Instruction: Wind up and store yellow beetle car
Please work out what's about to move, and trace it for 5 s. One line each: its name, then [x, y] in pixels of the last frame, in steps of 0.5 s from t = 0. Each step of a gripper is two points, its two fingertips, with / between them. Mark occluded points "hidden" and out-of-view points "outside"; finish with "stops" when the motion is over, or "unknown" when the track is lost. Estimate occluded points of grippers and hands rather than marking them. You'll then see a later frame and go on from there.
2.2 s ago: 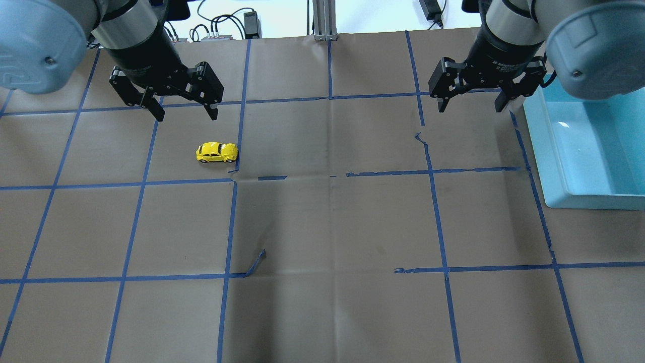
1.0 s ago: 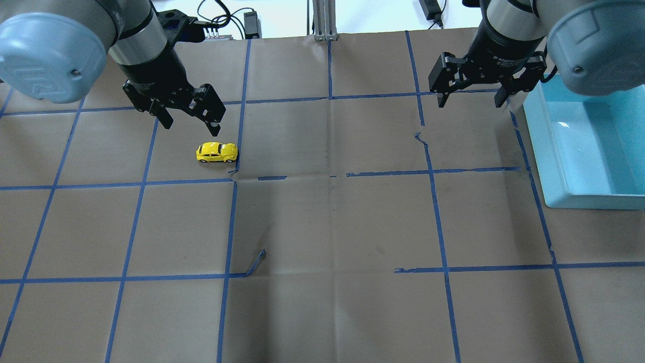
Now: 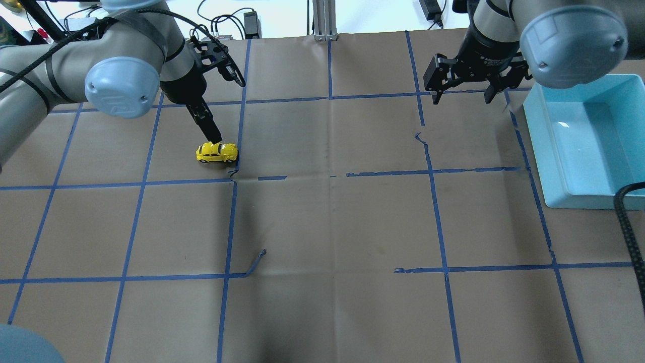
yellow beetle toy car: [217, 152] [217, 152] [217, 152] [217, 152] [217, 152] [217, 152] [217, 152] [222, 150] [234, 148] stops
robot's left gripper: [202, 112]/[218, 140] [201, 124]/[203, 155] [211, 134]/[204, 164] [215, 136]/[208, 165] [215, 136]/[210, 165] [216, 136]/[211, 163] [215, 141]/[212, 158] [216, 139]/[214, 152] [233, 138]/[231, 150] [234, 140]/[233, 153] [235, 142]/[234, 155]
robot's right gripper: [438, 100]/[485, 99] [447, 84]/[498, 83] [451, 82]/[504, 81] [454, 101]/[507, 100] [465, 94]/[519, 94] [473, 72]/[529, 74] [469, 73]/[524, 75] [458, 76]/[513, 79] [456, 75]/[512, 79] [459, 75]/[515, 79] [460, 71]/[517, 75]

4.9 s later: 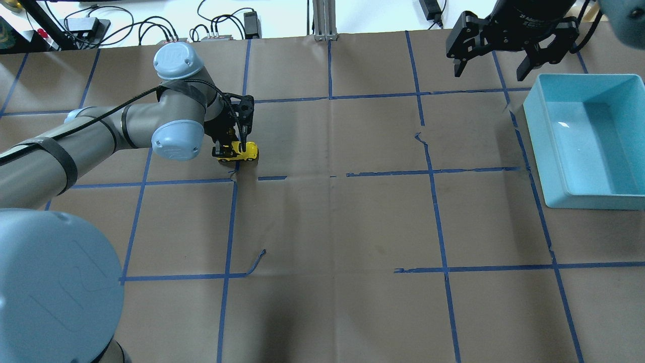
yellow beetle toy car: [238, 151] [235, 151] [231, 151] [223, 150] [217, 150] [212, 150] [206, 150] [200, 149] [192, 150] [183, 150] [180, 150]
robot's left gripper: [235, 142]/[234, 155] [234, 142]/[233, 155] [228, 143]/[227, 155] [221, 142]/[220, 154] [216, 142]/[214, 154] [210, 141]/[209, 153] [204, 141]/[202, 153] [198, 141]/[196, 153] [189, 141]/[187, 154] [181, 142]/[178, 154] [178, 142]/[175, 155]

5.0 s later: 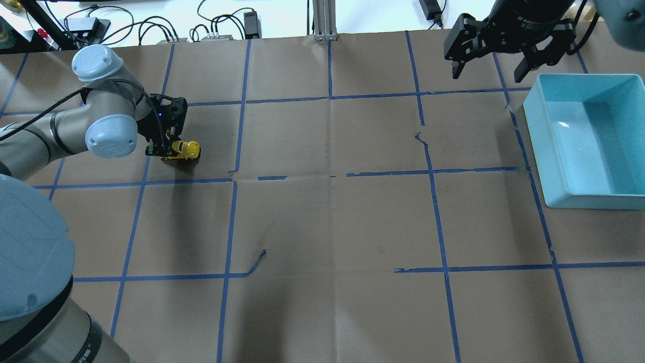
yellow beetle toy car: [179, 150] [175, 151] [174, 151] [212, 150] [310, 145] [418, 136] [499, 130] stops
robot's left gripper: [178, 142]/[175, 155] [174, 143]/[171, 155] [170, 143]/[167, 155] [169, 131]/[165, 157] [174, 116]/[178, 146] [170, 99]/[195, 125] [148, 92]/[193, 100] [145, 103]/[194, 106] [146, 108]/[195, 111] stops
robot's right gripper: [457, 74]/[514, 78] [458, 75]/[514, 78] [458, 74]/[514, 78] [457, 75]/[513, 79] [457, 76]/[513, 80] [456, 76]/[512, 79] [452, 77]/[504, 74] [444, 82]/[480, 61] [462, 90]/[479, 61] [485, 108]/[489, 80] [507, 129]/[508, 102]

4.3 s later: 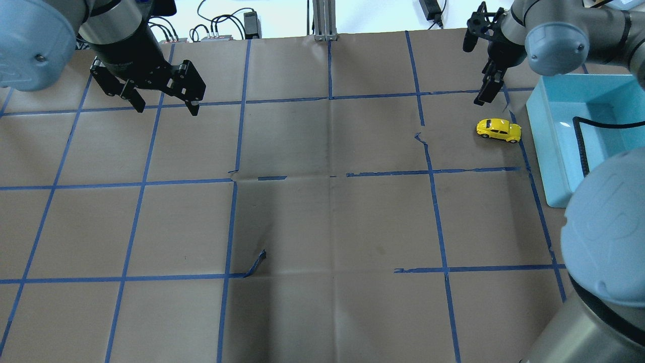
yellow beetle toy car: [499, 130] [499, 130] [499, 130] [499, 130] [499, 129] [500, 128] [504, 122] [518, 101] [549, 85] [601, 96] [610, 119]
robot's right gripper: [479, 101]/[487, 73] [501, 121]/[502, 94] [508, 137]/[509, 109] [509, 134]/[511, 105] [505, 137]/[507, 109] [504, 136]/[507, 110] [506, 128]/[509, 116] [510, 103]/[516, 93] [547, 81]/[560, 73] [614, 89]/[630, 85] [609, 112]/[626, 113]

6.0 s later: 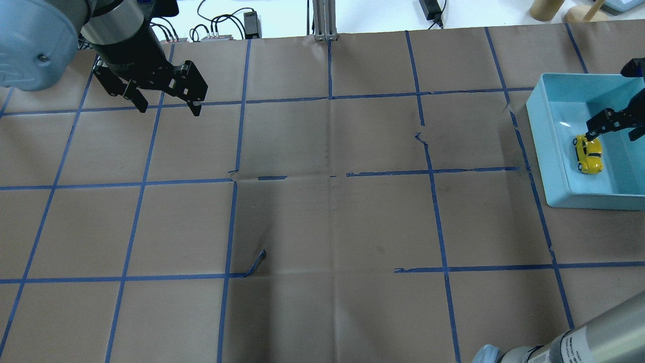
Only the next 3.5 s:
robot's right gripper: [591, 136]/[631, 136] [605, 116]/outside [565, 93]/[619, 101] [511, 87]/[565, 102] [457, 97]/[510, 112] [441, 110]/[494, 122] [437, 124]/[490, 126] [439, 132]/[492, 130]

